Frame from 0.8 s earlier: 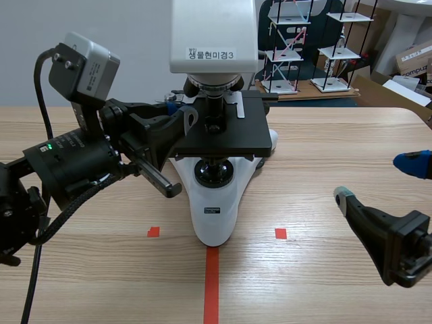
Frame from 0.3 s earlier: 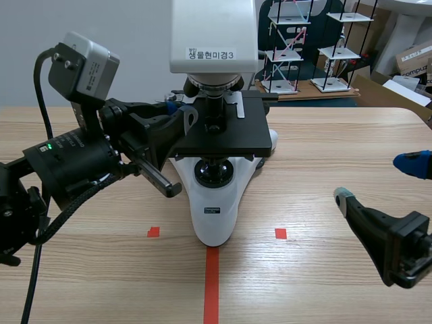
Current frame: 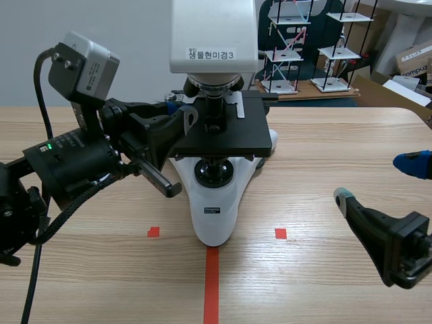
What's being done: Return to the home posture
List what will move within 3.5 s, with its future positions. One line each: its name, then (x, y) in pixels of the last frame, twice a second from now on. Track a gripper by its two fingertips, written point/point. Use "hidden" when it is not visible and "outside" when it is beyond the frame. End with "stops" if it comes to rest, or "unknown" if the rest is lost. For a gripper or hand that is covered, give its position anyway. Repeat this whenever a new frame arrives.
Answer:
robot's left gripper: (191, 112)/(191, 112) (191, 112)/(191, 112) (101, 151)/(133, 169) (49, 192)/(99, 233) (42, 168)/(96, 211) stops

